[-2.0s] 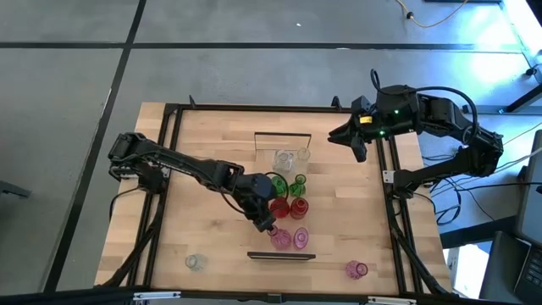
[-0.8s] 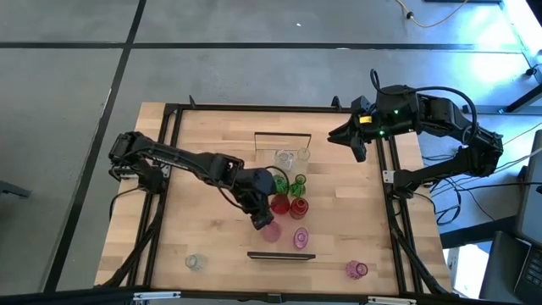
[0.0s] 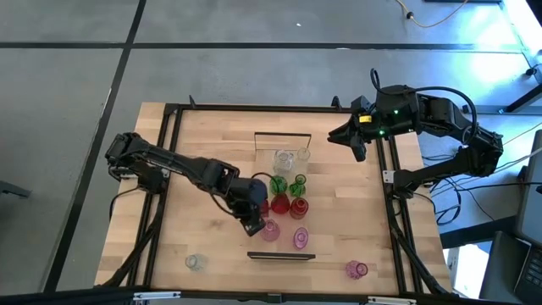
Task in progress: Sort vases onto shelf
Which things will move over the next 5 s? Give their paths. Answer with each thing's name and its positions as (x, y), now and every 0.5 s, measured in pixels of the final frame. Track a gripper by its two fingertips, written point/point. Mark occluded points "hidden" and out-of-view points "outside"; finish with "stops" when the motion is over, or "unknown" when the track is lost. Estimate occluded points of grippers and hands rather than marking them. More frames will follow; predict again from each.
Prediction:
round pink glass vase: (269, 230) (269, 230) (273, 230) (275, 231) (277, 232) stops
robot's left gripper: (258, 224)/(258, 224) (255, 228)/(255, 228) (265, 225)/(265, 225) (271, 227)/(271, 227) (273, 228)/(273, 228) (276, 228)/(276, 228) (269, 233)/(269, 233) (247, 223)/(247, 223) (251, 161)/(251, 161) (197, 111)/(197, 111) (183, 96)/(183, 96)
robot's right gripper: (327, 139)/(329, 136) (328, 142)/(329, 138) (332, 147)/(333, 143) (332, 147)/(333, 143) (332, 147)/(333, 143) (332, 147)/(333, 143) (332, 147)/(333, 143) (323, 140)/(323, 135) (306, 131)/(306, 126) (304, 119)/(305, 114) (303, 106)/(304, 101)

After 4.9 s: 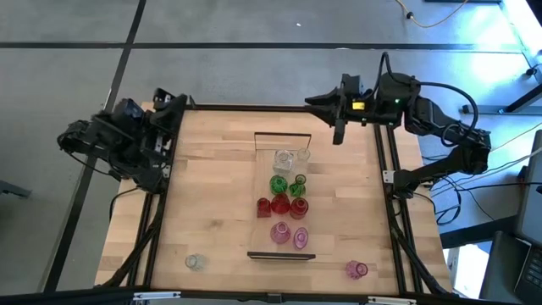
clear glass vase: (195, 262) (195, 262) (195, 262) (195, 262) (195, 262) (195, 262) hidden hidden hidden (230, 191) (244, 171)
robot's left gripper: (185, 97)/(185, 97) (196, 97)/(196, 97) (190, 109)/(192, 116) (207, 184)/(210, 188) (186, 247)/(194, 252) (188, 258)/(195, 262) (188, 260)/(195, 264) (192, 259)/(193, 259) (212, 233)/(213, 234) (229, 190)/(229, 190) (239, 168)/(239, 168)
robot's right gripper: (303, 107)/(304, 102) (304, 103)/(304, 99) (303, 102)/(304, 97) (304, 96)/(306, 91) (304, 96)/(306, 91) (304, 98)/(305, 93) (303, 102)/(304, 97) (303, 102)/(304, 97) (303, 102)/(304, 98) (304, 104)/(305, 100) (304, 106)/(305, 102)

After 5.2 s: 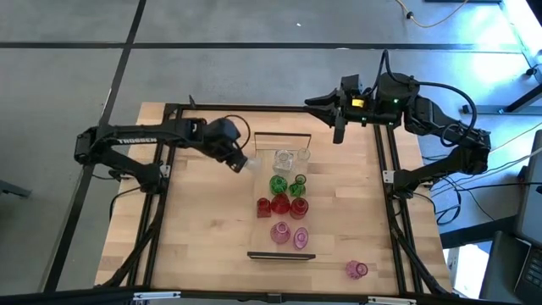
clear glass vase: (250, 164) (256, 160) (263, 157) stops
robot's left gripper: (243, 161)/(243, 161) (243, 148)/(243, 149) (255, 153)/(256, 154) (258, 152)/(259, 153) (256, 153)/(257, 153) (255, 153)/(258, 155) (256, 152)/(259, 155) (254, 149)/(258, 152) (259, 142)/(263, 145) (258, 142)/(263, 144) (259, 147)/(264, 149)
robot's right gripper: (304, 106)/(305, 102) (304, 107)/(305, 103) (304, 112)/(306, 108) (304, 113)/(306, 109) (304, 115)/(305, 110) (305, 117)/(306, 113) (306, 119)/(307, 116) stops

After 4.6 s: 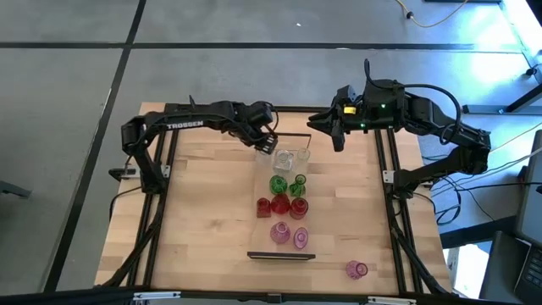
textured pink glass vase: (357, 269) (357, 269) (357, 269) (357, 269) (357, 269) (357, 269) (357, 269) (357, 269) (357, 269) (354, 261) (349, 247)
robot's left gripper: (260, 144)/(264, 146) (260, 147)/(264, 149) (258, 145)/(262, 147) (258, 146)/(262, 148) (257, 140)/(262, 143) (243, 146)/(247, 149) (235, 179)/(238, 183) (223, 195)/(225, 199) stops
robot's right gripper: (307, 123)/(309, 119) (307, 123)/(309, 119) (307, 123)/(309, 119) (330, 114)/(332, 110) (342, 110)/(343, 106) (355, 160)/(355, 156) (371, 226)/(371, 222) (365, 254)/(368, 251) (363, 268)/(366, 265) (363, 267)/(364, 265) (362, 259)/(362, 259)

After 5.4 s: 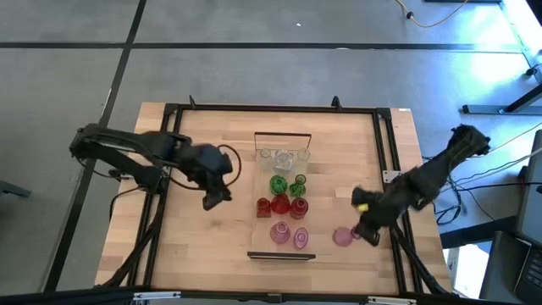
textured pink glass vase: (346, 236) (313, 197) (270, 196) (252, 193) (251, 193) (250, 193) (250, 193) (249, 191) (249, 189) (250, 187) (225, 197)
robot's left gripper: (229, 195)/(230, 199) (251, 184)/(250, 190) (263, 167)/(261, 184) (263, 169)/(261, 187) (266, 179)/(265, 195) (267, 176)/(267, 189) (267, 180)/(266, 190) (267, 182)/(266, 188) (262, 179)/(262, 185) (261, 180)/(261, 186) (243, 189)/(244, 194)
robot's right gripper: (356, 234)/(356, 234) (330, 193)/(330, 193) (285, 185)/(285, 185) (267, 181)/(267, 181) (264, 182)/(264, 182) (264, 184)/(264, 184) (263, 184)/(263, 184) (263, 184)/(262, 184) (261, 179)/(261, 176) (264, 177)/(264, 173) (278, 158)/(278, 154)

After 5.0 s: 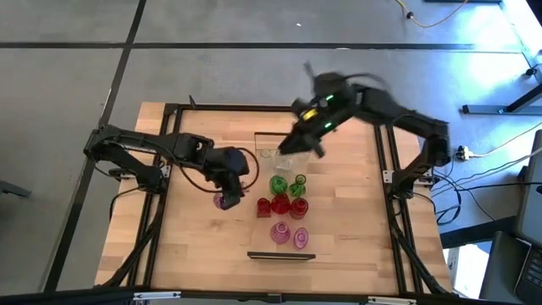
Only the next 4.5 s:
textured pink glass vase: (225, 197) (244, 213) (245, 220) (256, 226) (258, 228) (257, 231) stops
robot's left gripper: (243, 189)/(244, 194) (254, 200)/(255, 205) (249, 208)/(250, 213) (261, 216)/(262, 221) (265, 218)/(266, 224) (264, 224)/(264, 232) (266, 225)/(265, 232) (267, 225)/(266, 233) (269, 221)/(268, 231) (271, 222)/(269, 235)
robot's right gripper: (278, 158)/(278, 154) (301, 146)/(301, 142) (308, 148)/(307, 144) (309, 149)/(309, 145) (308, 146)/(308, 143) (304, 128)/(306, 126) stops

